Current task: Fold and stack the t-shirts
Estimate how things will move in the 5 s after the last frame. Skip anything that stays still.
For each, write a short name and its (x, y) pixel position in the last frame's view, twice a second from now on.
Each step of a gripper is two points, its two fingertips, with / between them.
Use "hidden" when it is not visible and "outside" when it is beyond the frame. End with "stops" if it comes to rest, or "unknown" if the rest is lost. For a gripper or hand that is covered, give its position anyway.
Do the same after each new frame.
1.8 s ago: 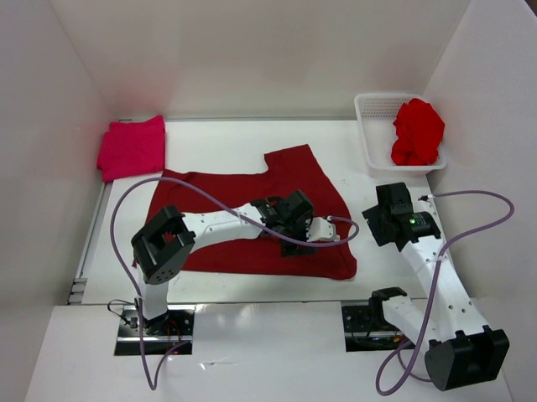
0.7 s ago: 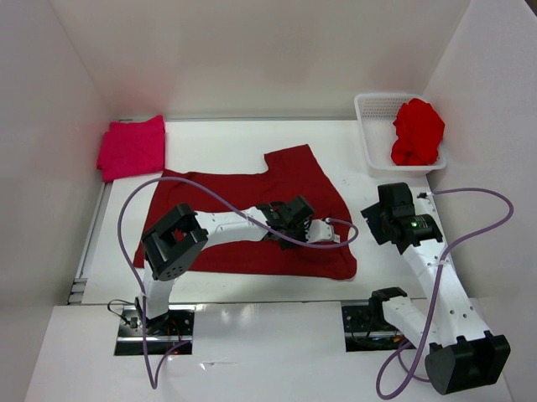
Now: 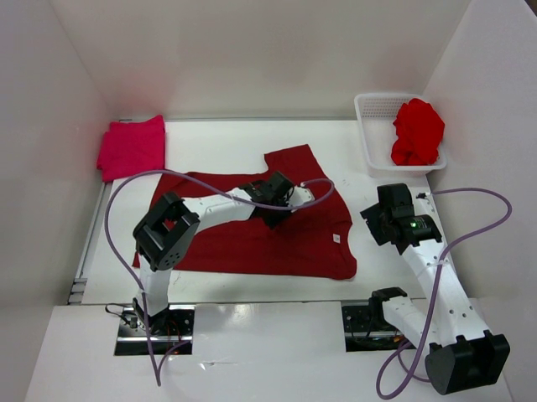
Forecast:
robot's left gripper: (278, 222)/(278, 222) (274, 214)/(276, 216) (261, 199)/(270, 210) (182, 164)/(199, 171) (145, 177)/(163, 179) (149, 186)/(167, 186) (154, 183)/(172, 183) (165, 181)/(165, 181) (163, 175)/(163, 175) (169, 195)/(169, 195) (159, 197)/(159, 197)
robot's right gripper: (365, 216)/(373, 231) (363, 215)/(372, 230) (357, 217)/(366, 231) (306, 189)/(322, 198) (293, 142)/(309, 149) (305, 145)/(324, 152) (302, 150)/(313, 153) (301, 153)/(301, 153) (320, 113)/(320, 113) (317, 197)/(317, 197) (332, 203)/(332, 203)

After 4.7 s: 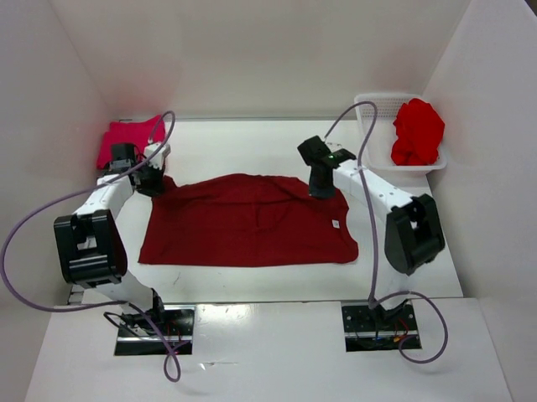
robot's left gripper: (164, 190)/(164, 190) (159, 206)/(159, 206) (161, 219)/(164, 221) (156, 222)/(168, 232) (167, 238)/(167, 238) (163, 214)/(163, 214) (160, 203)/(160, 203) (160, 202)/(160, 202) (160, 170)/(160, 170) (163, 196)/(163, 196) (158, 214)/(159, 215)
robot's right gripper: (320, 197)/(320, 197) (336, 215)/(336, 215) (337, 215)/(337, 215) (325, 213)/(344, 219) (314, 220)/(333, 223) (285, 201)/(307, 200) (283, 196)/(302, 197) (290, 200)/(290, 200) (300, 165)/(300, 165) (301, 191)/(301, 191) (300, 215)/(300, 215)

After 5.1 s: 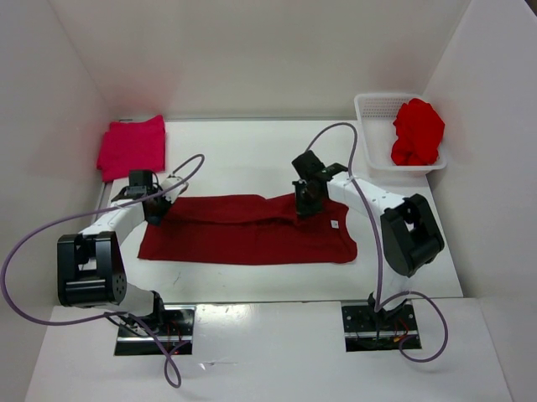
robot's right gripper: (299, 218)/(299, 218) (287, 231)/(293, 230) (317, 207)/(327, 210) (340, 209)/(348, 213) (335, 217)/(342, 221) (337, 218)/(339, 219) (341, 215)/(342, 216) (339, 216)/(342, 218) (341, 221)/(341, 221) (341, 219)/(341, 219) (344, 211)/(344, 211)

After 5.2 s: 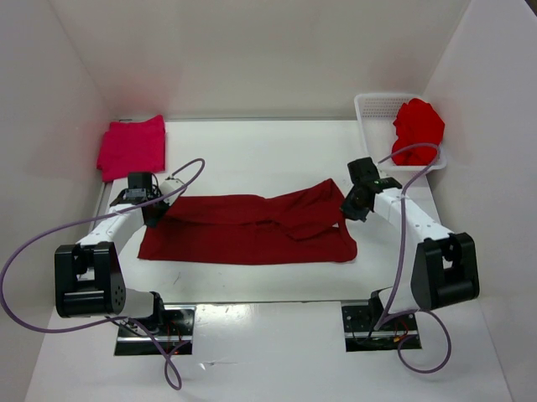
robot's left gripper: (151, 216)/(155, 219) (151, 216)/(155, 219) (152, 217)/(156, 220) (151, 214)/(156, 217) (156, 183)/(160, 186) (154, 164)/(159, 169) (166, 175)/(179, 185) (179, 184)/(185, 187) (176, 186)/(177, 187) (165, 203)/(176, 211) (174, 181)/(189, 188)
robot's right gripper: (346, 216)/(346, 216) (347, 227)/(347, 227) (342, 241)/(342, 241) (334, 242)/(347, 250) (321, 232)/(335, 239) (314, 230)/(328, 236) (310, 232)/(324, 238) (312, 238)/(328, 244) (312, 239)/(327, 246) stops

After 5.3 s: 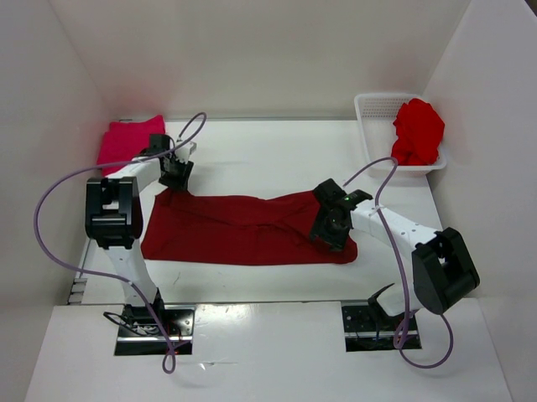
robot's left gripper: (177, 185)/(187, 189) (183, 186)/(183, 186) (177, 192)/(177, 192) (174, 207)/(174, 207) (174, 208)/(175, 208) (169, 225)/(169, 226) (163, 234)/(165, 237) (147, 200)/(161, 213) (160, 200)/(173, 211) (159, 191)/(169, 198) (161, 188)/(176, 198)
robot's right gripper: (313, 242)/(328, 249) (313, 242)/(328, 249) (313, 242)/(328, 249) (313, 242)/(328, 249) (313, 242)/(328, 249) (313, 242)/(328, 249) (313, 242)/(328, 248) (331, 220)/(349, 236) (334, 244)/(353, 263) (335, 251)/(335, 251) (361, 238)/(361, 238)

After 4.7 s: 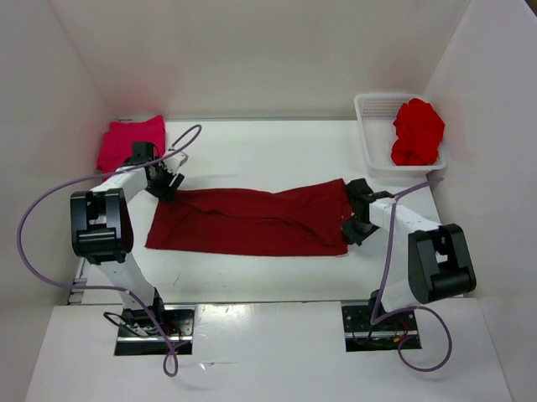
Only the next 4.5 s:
dark red t-shirt: (253, 220) (260, 219) (266, 218) stops
robot's left gripper: (157, 188)/(172, 198) (168, 194)/(180, 203) (174, 188)/(177, 189) (167, 170)/(180, 182) (184, 207)/(191, 222) (181, 208)/(185, 217) (182, 211)/(182, 213) (182, 193)/(182, 193) (182, 168)/(182, 168) (178, 199)/(178, 199)
robot's right gripper: (347, 242)/(347, 242) (361, 238)/(361, 238) stops

